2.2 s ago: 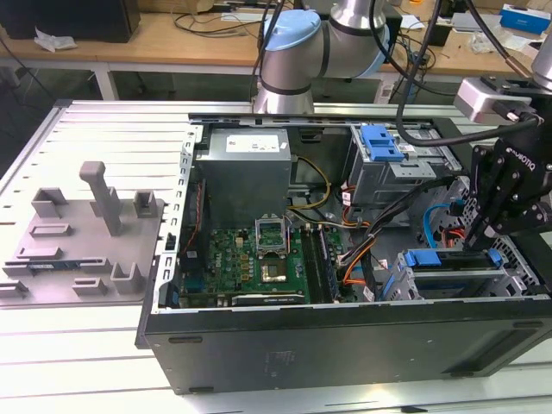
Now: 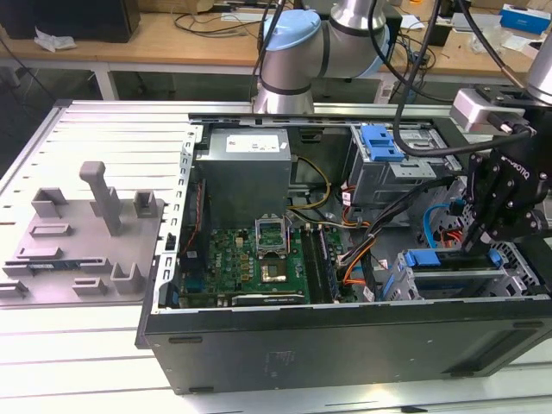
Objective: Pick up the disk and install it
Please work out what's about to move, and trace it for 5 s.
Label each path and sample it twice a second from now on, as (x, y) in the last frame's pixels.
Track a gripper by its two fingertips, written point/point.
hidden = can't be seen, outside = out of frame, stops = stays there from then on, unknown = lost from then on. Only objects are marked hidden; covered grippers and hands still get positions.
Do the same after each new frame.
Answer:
gripper: (472, 245)/(475, 249) (472, 242)/(478, 250) (478, 229)/(487, 242) (478, 229)/(487, 242) (478, 229)/(487, 242) (479, 229)/(487, 242) (477, 221)/(486, 232) (486, 205)/(496, 215) (471, 194)/(481, 204) (460, 188)/(470, 197) (462, 192)/(473, 199)

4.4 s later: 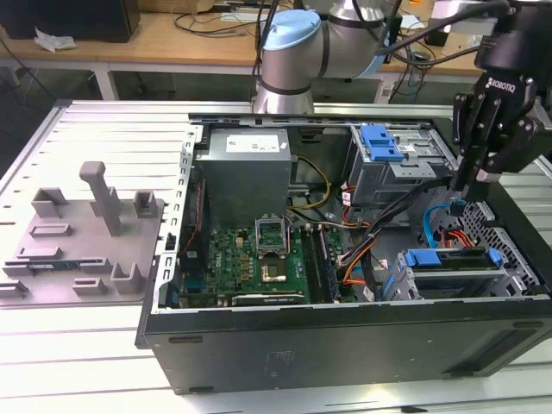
gripper: (461, 189)/(471, 197) (462, 191)/(472, 199) (462, 196)/(472, 203) (460, 199)/(470, 206) (458, 200)/(468, 207) (455, 199)/(465, 205) (455, 200)/(465, 207) (456, 201)/(466, 207) stops

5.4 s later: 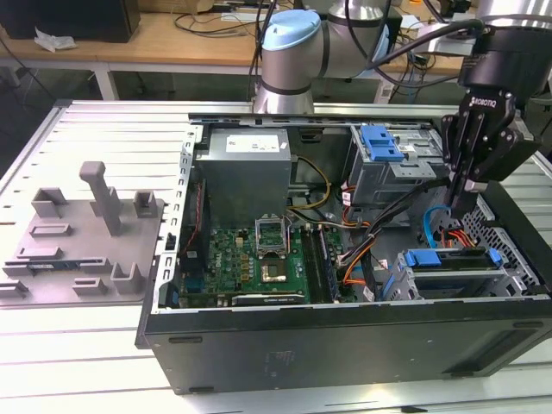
gripper: (457, 206)/(462, 209) (456, 207)/(461, 210) (457, 208)/(460, 210) (458, 212)/(461, 214) (458, 216)/(461, 219) (456, 217)/(458, 220) (450, 212)/(453, 215) (452, 216)/(454, 220) (455, 218)/(457, 222) (459, 221)/(461, 225) (463, 229)/(465, 233)

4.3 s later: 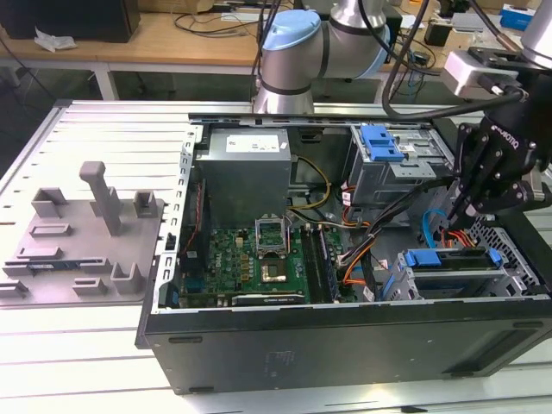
gripper: (457, 219)/(459, 223) (461, 225)/(463, 229) (462, 228)/(465, 232) (462, 228)/(465, 232) (462, 228)/(464, 232) (462, 229)/(464, 233) (462, 231)/(465, 235) (462, 231)/(465, 235) (463, 232)/(465, 236) stops

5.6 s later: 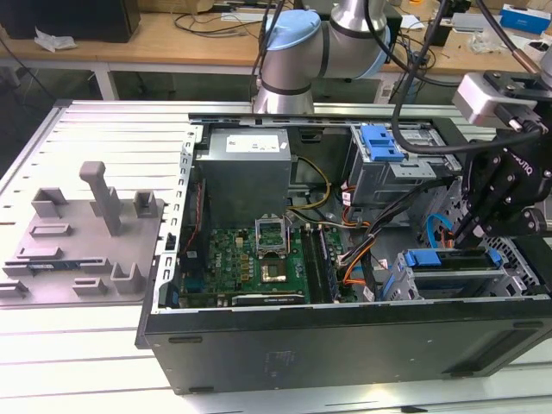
gripper: (464, 236)/(466, 240) (463, 237)/(465, 242) (463, 238)/(465, 242) (462, 239)/(465, 243) (462, 240)/(464, 244) (462, 240)/(464, 245) (461, 242)/(463, 246) (459, 244)/(461, 248) (458, 246)/(460, 250) (460, 238)/(465, 248) (467, 227)/(472, 236)

